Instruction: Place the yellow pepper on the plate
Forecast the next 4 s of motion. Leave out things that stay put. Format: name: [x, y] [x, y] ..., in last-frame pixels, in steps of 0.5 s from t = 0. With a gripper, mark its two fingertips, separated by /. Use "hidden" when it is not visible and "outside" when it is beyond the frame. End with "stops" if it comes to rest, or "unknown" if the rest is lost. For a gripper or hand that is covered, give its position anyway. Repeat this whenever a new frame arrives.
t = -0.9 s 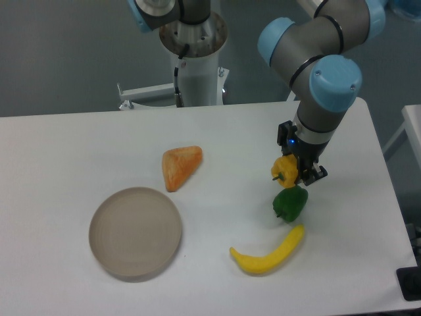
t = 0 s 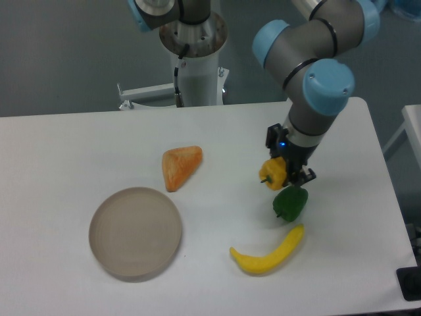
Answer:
yellow pepper: [275, 172] [226, 188] [177, 203] [138, 216] [137, 220] [135, 224] stops
gripper: [283, 177]/[279, 171] [218, 191]/[214, 185] [162, 205]/[159, 200] [143, 219]/[138, 212] [145, 243]/[126, 213] [161, 237]/[140, 208] [211, 222]/[188, 194] [264, 202]/[243, 172] [290, 187]/[269, 157]

